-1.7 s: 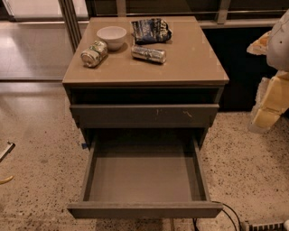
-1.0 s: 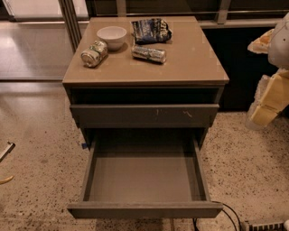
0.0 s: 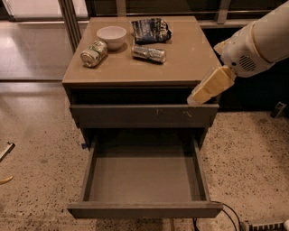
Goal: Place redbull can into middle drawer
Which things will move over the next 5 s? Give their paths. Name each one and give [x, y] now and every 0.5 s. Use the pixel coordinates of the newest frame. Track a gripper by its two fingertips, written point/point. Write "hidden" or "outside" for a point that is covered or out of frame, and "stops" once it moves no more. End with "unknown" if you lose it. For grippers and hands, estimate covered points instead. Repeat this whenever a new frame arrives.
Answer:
robot gripper with yellow fingers: [191, 102]/[215, 48] [187, 95]/[217, 46] [185, 89]/[218, 45] [176, 81]/[209, 41] [166, 71]/[199, 35] [162, 63]/[193, 32] [157, 60]/[186, 32] [151, 58]/[180, 32] [143, 58]/[170, 33] [139, 60]/[164, 36] [137, 62]/[160, 38]

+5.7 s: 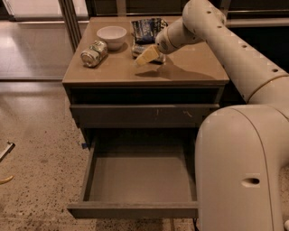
silver and blue Red Bull can: [149, 54] [147, 54] [146, 55] [147, 53] [155, 46] [163, 48] [165, 74] [161, 108] [153, 136] [149, 140] [143, 152]
robot gripper with yellow fingers: [136, 65]/[157, 40] [140, 64]/[155, 44] [143, 63]/[154, 48] [148, 60]/[155, 48] [157, 55]/[164, 42] [167, 60]/[174, 44] [169, 86]/[175, 68] [166, 118]/[170, 101] [159, 143]/[161, 129] [155, 148]/[157, 133] [150, 159]/[152, 145]

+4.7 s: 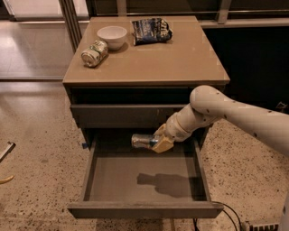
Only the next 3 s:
silver and blue Red Bull can: [147, 142] [141, 157] [140, 168] [140, 172] [142, 174] [143, 174] [142, 180]
robot gripper with yellow fingers: [154, 149]/[156, 134] [148, 165]/[150, 150] [145, 176]/[149, 162] [144, 181]/[149, 167] [144, 182]/[149, 170] [144, 183]/[152, 166] [142, 189]/[155, 161]

